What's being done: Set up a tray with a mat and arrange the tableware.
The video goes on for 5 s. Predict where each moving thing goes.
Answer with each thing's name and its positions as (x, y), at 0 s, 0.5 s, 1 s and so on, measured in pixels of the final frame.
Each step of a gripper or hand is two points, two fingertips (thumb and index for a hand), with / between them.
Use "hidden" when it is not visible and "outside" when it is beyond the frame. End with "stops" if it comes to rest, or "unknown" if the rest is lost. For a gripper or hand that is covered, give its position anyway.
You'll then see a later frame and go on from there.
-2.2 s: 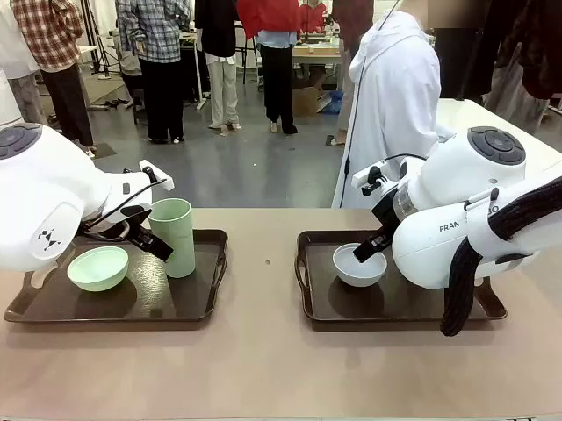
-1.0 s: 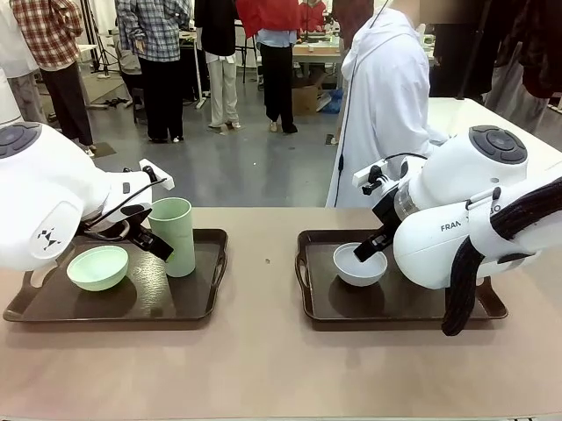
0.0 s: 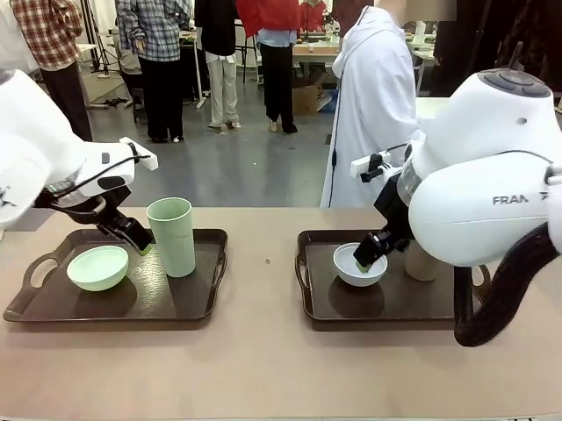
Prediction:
teal cloth mat: hidden hidden (427, 149) (367, 151) (299, 153) (259, 157) (226, 166) (185, 172) (154, 180) (142, 185) (143, 186)
hand on the left: outside outside (419, 145)/(419, 149) (351, 142)/(350, 147) (276, 140)/(274, 146) (239, 141)/(234, 146) (209, 146)/(203, 150) (169, 151)/(162, 154) (134, 160)/(126, 164) (116, 169)/(106, 173) (114, 170)/(105, 175)
hand on the right: outside outside (430, 132)/(436, 136) (379, 137)/(385, 142) (322, 143)/(327, 148) (287, 146)/(291, 153) (253, 160)/(256, 169) (211, 170)/(213, 179) (184, 176)/(189, 184) (178, 176)/(185, 184) (179, 175)/(186, 183)
robot's left gripper: (144, 251)/(111, 232) (130, 273)/(94, 255) (130, 275)/(94, 257) (97, 271)/(67, 265) (36, 220)/(17, 244) outside outside outside stops
robot's right gripper: (398, 250)/(363, 269) (421, 295)/(376, 306) (423, 295)/(378, 306) (491, 262)/(449, 250) outside/(560, 246) outside outside stops

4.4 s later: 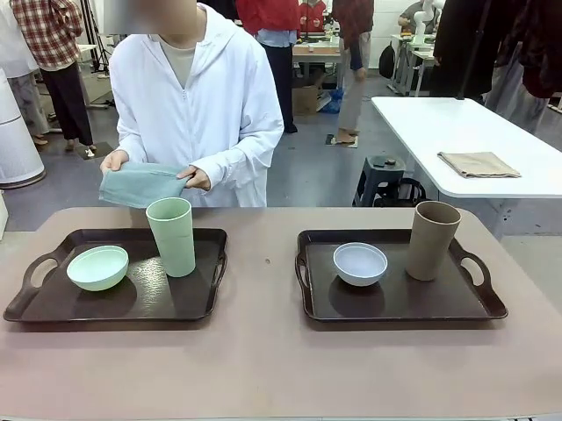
teal cloth mat: (142, 185) (143, 186) (144, 187) (145, 188) (149, 182) (144, 178) (159, 177) (164, 182) (169, 186) (174, 185) (177, 186)
hand on the left: (116, 168)/(106, 173) (115, 170)/(105, 175) (114, 171)/(105, 176) (112, 173)/(104, 178) (123, 158)/(113, 163) (134, 142)/(124, 146) (159, 147)/(150, 153) (171, 147)/(164, 155) (184, 147)/(177, 157) (176, 150)/(169, 158) (155, 153)/(148, 159)
hand on the right: (177, 176)/(185, 184) (179, 175)/(186, 183) (180, 175)/(187, 182) (182, 174)/(188, 182) (191, 177)/(196, 185) (190, 172)/(186, 184) (174, 147)/(169, 163) (180, 147)/(177, 161) (186, 147)/(185, 158) (191, 150)/(190, 160) (204, 155)/(203, 164)
robot's left gripper: outside outside outside outside outside outside outside outside (10, 214)/outside (12, 212)/outside (51, 212)/(10, 206)
robot's right gripper: outside outside outside outside outside outside (513, 220)/(498, 201) (383, 168)/(362, 175) (333, 201)/(319, 220) (331, 197)/(318, 217) (279, 186)/(271, 214)

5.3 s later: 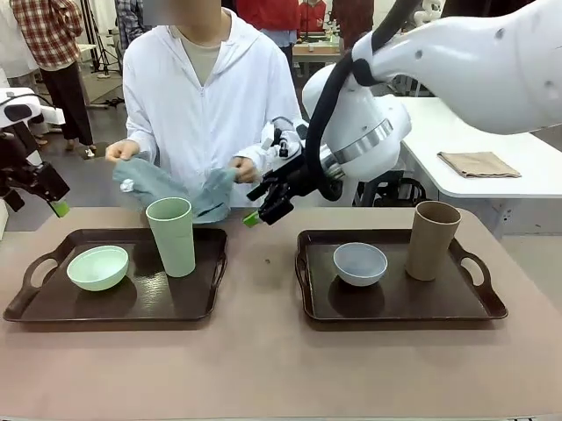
teal cloth mat: (175, 193) (177, 178) (167, 175) (162, 167) (166, 161) (175, 155) (177, 156) (176, 159) (177, 162) (179, 167) (181, 171)
hand on the left: (126, 157)/(117, 160) (102, 152)/(93, 156) (92, 131)/(83, 135) (120, 103)/(112, 110) (142, 95)/(135, 102) (160, 99)/(153, 105) (162, 103)/(157, 111) (159, 107)/(157, 116) (157, 113)/(156, 122) (159, 118)/(157, 128) (165, 119)/(160, 129)
hand on the right: (233, 164)/(234, 172) (255, 167)/(257, 175) (248, 175)/(248, 183) (234, 177)/(234, 188) (212, 152)/(210, 162) (184, 108)/(179, 115) (176, 100)/(170, 107) (172, 100)/(166, 107) (166, 105)/(161, 112) (165, 114)/(161, 119) (172, 119)/(167, 123)
robot's left gripper: (62, 213)/(22, 208) (68, 219)/(30, 214) (70, 220)/(32, 215) (73, 227)/(35, 222) (81, 237)/(44, 232) (83, 238)/(47, 234) (85, 239)/(49, 235) (88, 247)/(52, 243) (90, 261)/(54, 255) (92, 267)/(57, 261) (89, 271)/(65, 267)
robot's right gripper: (251, 197)/(247, 221) (244, 214)/(241, 233) (236, 216)/(235, 236) (214, 218)/(215, 237) (198, 230)/(199, 249) (189, 230)/(189, 249) (188, 232)/(188, 251) (185, 238)/(185, 257) (181, 236)/(181, 255) (174, 238)/(174, 256) (164, 247)/(164, 258)

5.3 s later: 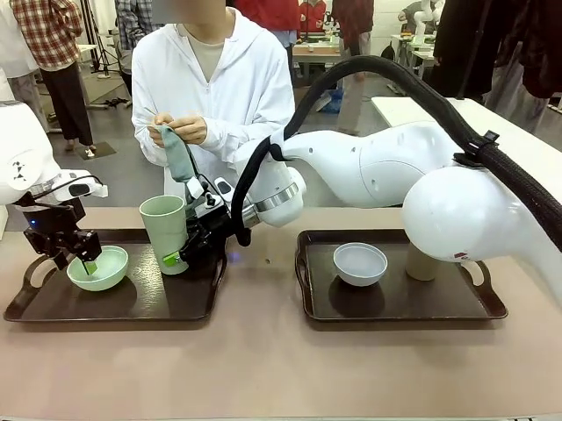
light green bowl: (97, 268) (97, 268) (96, 269) (86, 259) (58, 221) (44, 208) stops
tall light green cup: (166, 234) (166, 234) (167, 232) (163, 218) (149, 194) (148, 186) stops
teal cloth mat: (181, 173) (175, 174) (173, 174) (165, 164) (150, 137) (135, 158) (131, 228) (119, 264) (113, 293) stops
hand on the left: (168, 121)/(161, 131) (164, 124)/(155, 131) (150, 125)/(142, 130) (104, 110)/(98, 116) (63, 63)/(67, 75) (37, 86)/(39, 99) (32, 197)/(21, 208) (18, 258)/(2, 263) (30, 257)/(13, 270) (71, 229)/(60, 239) (111, 201)/(107, 209)
hand on the right: (174, 122)/(168, 125) (175, 125)/(168, 129) (192, 127)/(186, 131) (229, 113)/(222, 118) (231, 69)/(228, 75) (220, 96)/(216, 104) (217, 222)/(212, 233) (205, 264)/(202, 279) (208, 253)/(224, 269) (227, 230)/(235, 243) (246, 206)/(247, 217)
robot's left gripper: (79, 271)/(76, 271) (82, 270)/(73, 269) (77, 266)/(76, 266) (70, 262)/(68, 262) (31, 212)/(29, 212) (25, 209)/(24, 209) stops
robot's right gripper: (161, 252)/(161, 257) (163, 248)/(164, 259) (163, 246)/(165, 259) (161, 230)/(164, 248) (149, 204)/(147, 225) stops

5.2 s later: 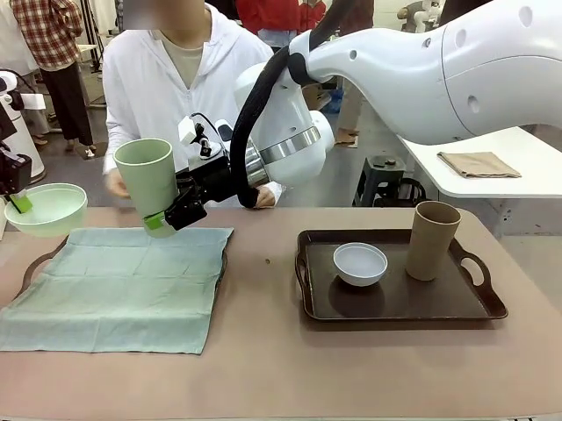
light green bowl: (46, 210) (51, 215) (70, 237) (81, 249) (88, 251) (95, 258) (100, 264) stops
tall light green cup: (148, 187) (154, 195) (160, 220) (160, 232) (160, 239) (162, 243) stops
hand on the left: (127, 189)/(126, 196) outside (171, 202)/(167, 211) (170, 202)/(165, 212) (168, 207)/(164, 216) outside outside outside (377, 201)/(379, 207) (427, 173)/(426, 180) (455, 169)/(459, 174)
hand on the right: (254, 196)/(251, 206) (301, 207)/(304, 216) outside outside outside outside (316, 193)/(317, 201) outside outside outside (423, 143)/(431, 144)
robot's left gripper: (26, 209)/(24, 209) (28, 211)/(26, 211) (51, 238)/(49, 238) (62, 252)/(61, 252) (68, 251)/(66, 251) (79, 257)/(77, 257) (80, 262)/(79, 262) (86, 266)/(68, 264) (89, 259)/(57, 257) (82, 239)/(49, 236) (96, 219)/(60, 212)
robot's right gripper: (150, 202)/(147, 224) (152, 206)/(149, 227) (160, 239)/(158, 258) (156, 244)/(154, 262) (155, 251)/(155, 270) (160, 254)/(160, 272) (160, 255)/(161, 274) (163, 255)/(163, 275) (176, 247)/(174, 265) (215, 249)/(204, 263) (253, 238)/(222, 239)

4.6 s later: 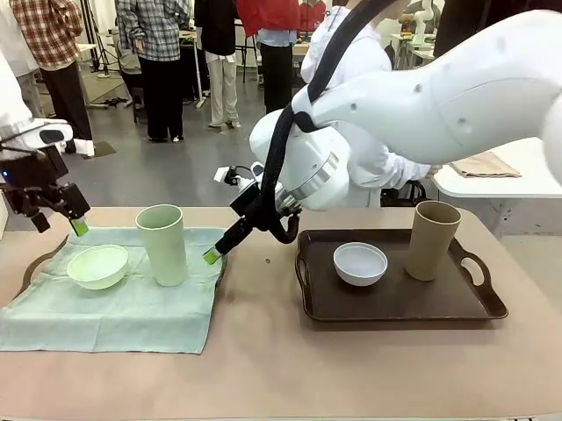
beige cloth mat: (479, 165) (479, 165) (479, 165) (478, 165) (475, 165) (461, 164) (428, 164) (377, 169) (343, 173) (358, 177) (368, 179)
hand on the left: (440, 167)/(438, 174) (459, 169)/(465, 175) (479, 171)/(487, 174) (496, 170)/(514, 176) (478, 166)/(491, 175) (451, 159)/(454, 166) (410, 155)/(411, 161) (349, 154)/(347, 161) (318, 156)/(313, 162) (329, 159)/(323, 166) (337, 162)/(330, 169)
hand on the right: outside (423, 143)/(431, 144) (450, 145)/(459, 145) (463, 146)/(475, 148) (465, 148)/(479, 152) (456, 147)/(467, 152) (429, 145)/(438, 150) (394, 150)/(399, 157) (370, 155)/(375, 162) (389, 160)/(394, 166) (401, 161)/(407, 168)
robot's left gripper: (81, 233)/(48, 229) (102, 219)/(65, 211) (118, 222)/(79, 210) (118, 222)/(79, 210) (119, 222)/(79, 210) (119, 222)/(79, 210) (119, 222)/(79, 210) (119, 222)/(79, 210) (96, 208)/(57, 207) (58, 218)/(23, 226) (54, 213)/(19, 226)
robot's right gripper: (223, 247)/(208, 259) (263, 237)/(228, 237) (312, 236)/(261, 233) (311, 233)/(260, 231) (311, 234)/(260, 232) (311, 234)/(260, 232) (311, 234)/(260, 232) (311, 234)/(260, 232) (408, 227)/(357, 215) (546, 246)/(490, 216) (559, 241)/(510, 206)

